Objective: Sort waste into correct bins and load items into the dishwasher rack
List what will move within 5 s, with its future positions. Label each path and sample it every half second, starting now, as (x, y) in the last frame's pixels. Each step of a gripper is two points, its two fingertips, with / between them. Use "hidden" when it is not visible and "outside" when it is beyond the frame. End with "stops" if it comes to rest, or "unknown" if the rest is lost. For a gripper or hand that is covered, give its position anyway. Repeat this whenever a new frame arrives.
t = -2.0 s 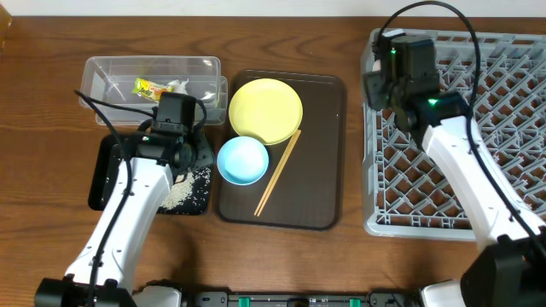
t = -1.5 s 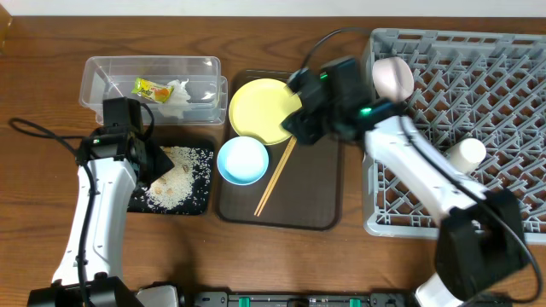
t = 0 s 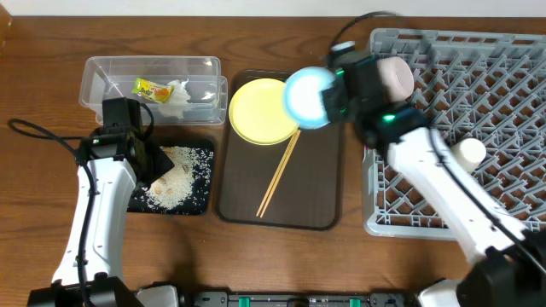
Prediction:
light blue bowl: (311, 97) (407, 54) (470, 36) (471, 43) (457, 57) (442, 75) hidden (435, 78) stops
robot's right gripper: (339, 86)/(339, 86) (450, 44)/(450, 44) (506, 26)/(506, 26) (493, 47)/(493, 47) (473, 57)/(473, 57) (445, 91)/(461, 89) (385, 76)/(410, 72) (294, 133)/(313, 126) (285, 166)/(303, 161) (281, 162)/(299, 158) (287, 167)/(305, 163)

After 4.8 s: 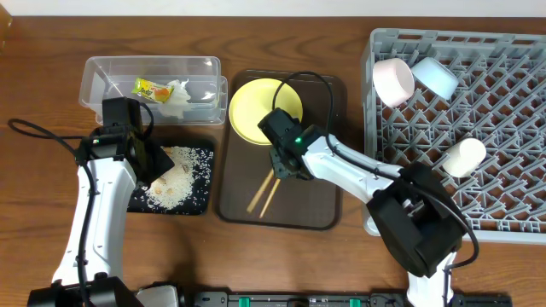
wooden chopstick: (273, 171) (298, 174) (325, 163) (364, 141) (392, 143) hidden hidden hidden hidden hidden hidden
wooden chopstick: (282, 175) (269, 176) (264, 177) (264, 177) (264, 177) (264, 177) (264, 177) (264, 177) (273, 176) (302, 176) (312, 174)
robot's right gripper: (283, 165)/(302, 161) (300, 166)/(301, 166) (324, 156)/(324, 156) (374, 125)/(374, 125) (391, 132)/(394, 132) (380, 125)/(394, 126) (307, 118)/(324, 115) (265, 164)/(282, 159) (275, 167)/(281, 166) (311, 151)/(311, 151) (334, 114)/(344, 114)

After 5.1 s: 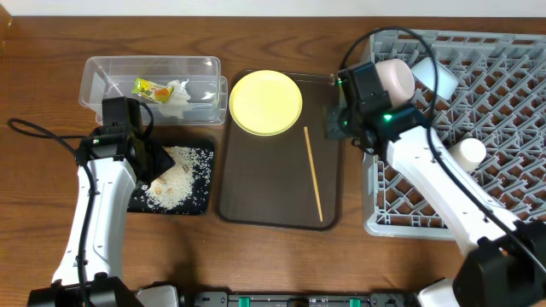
wooden chopstick: (313, 174) (315, 174) (316, 174) (318, 174) (325, 164) (372, 139) (386, 148) stops
robot's right gripper: (328, 119)/(340, 118) (301, 162)/(313, 159) (308, 166)/(321, 164) (317, 167)/(317, 167) (325, 153)/(325, 153) (375, 133)/(375, 133) (389, 135)/(389, 135) (384, 146)/(390, 146) (374, 108)/(390, 110) (364, 103)/(380, 104) (307, 98)/(322, 96)

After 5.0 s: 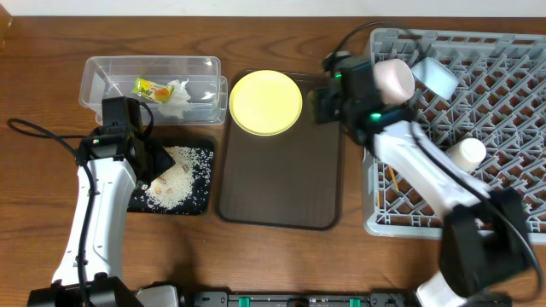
yellow plate: (265, 102) (268, 104) (269, 124) (318, 105) (389, 96) (424, 107) (422, 125) (411, 126) (415, 127) (421, 127) (421, 127)
robot's left gripper: (138, 183)/(161, 163) (138, 183)/(161, 163) (138, 183)/(161, 163) (138, 183)/(161, 164) (138, 183)/(161, 163) (138, 183)/(161, 163) (140, 182)/(162, 162) (145, 176)/(168, 157) (187, 158)/(215, 152) (176, 167)/(205, 162) (159, 190)/(201, 186)
robot's right gripper: (307, 98)/(322, 96) (295, 111)/(307, 110) (305, 117)/(305, 117) (345, 91)/(345, 91) (445, 86)/(445, 86) (483, 98)/(483, 98) (454, 104)/(454, 104) (407, 108)/(424, 106) (414, 103)/(448, 104) (416, 125)/(456, 129) (419, 170)/(469, 173)

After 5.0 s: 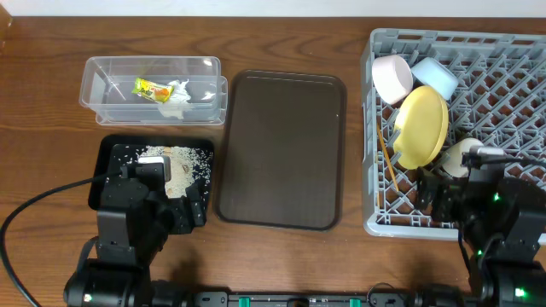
robot's left gripper: (159, 190)/(201, 186) (158, 190)/(202, 185) (158, 190)/(202, 185) (158, 190)/(202, 185) (158, 190)/(202, 185) (158, 190)/(202, 185) (158, 190)/(202, 185) (157, 192)/(202, 187) (151, 185)/(193, 179) (155, 175)/(197, 174) (156, 176)/(199, 175)
robot's right gripper: (419, 170)/(469, 173) (414, 190)/(463, 194) (417, 178)/(468, 180) (411, 170)/(463, 167) (395, 176)/(443, 171) stops

